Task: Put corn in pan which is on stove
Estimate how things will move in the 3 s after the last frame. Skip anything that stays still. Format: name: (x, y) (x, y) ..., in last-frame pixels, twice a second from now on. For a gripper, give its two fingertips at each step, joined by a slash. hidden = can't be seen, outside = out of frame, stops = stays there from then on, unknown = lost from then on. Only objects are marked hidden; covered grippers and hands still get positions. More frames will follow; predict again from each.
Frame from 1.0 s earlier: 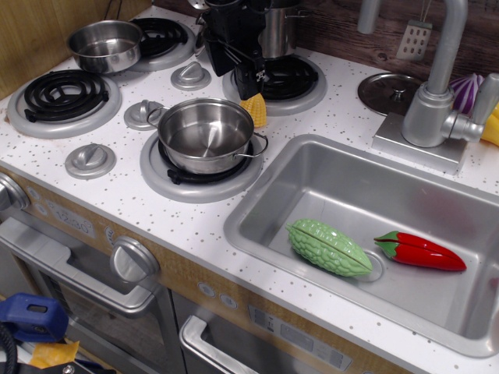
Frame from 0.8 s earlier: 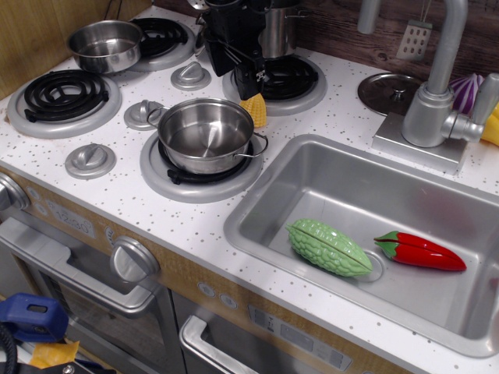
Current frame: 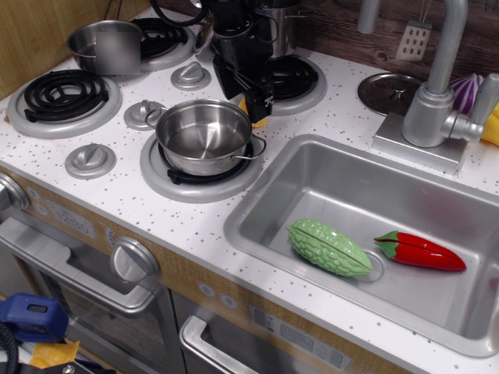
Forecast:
yellow toy corn: (253, 111) (250, 109) (245, 101) (237, 48) (208, 72) (200, 103) (197, 141)
black robot gripper: (230, 98)/(257, 122) (239, 109)/(258, 128) (239, 101)/(255, 119) (234, 49)/(250, 67) (207, 74)/(223, 92) (197, 95)/(219, 117) (192, 118)/(221, 145)

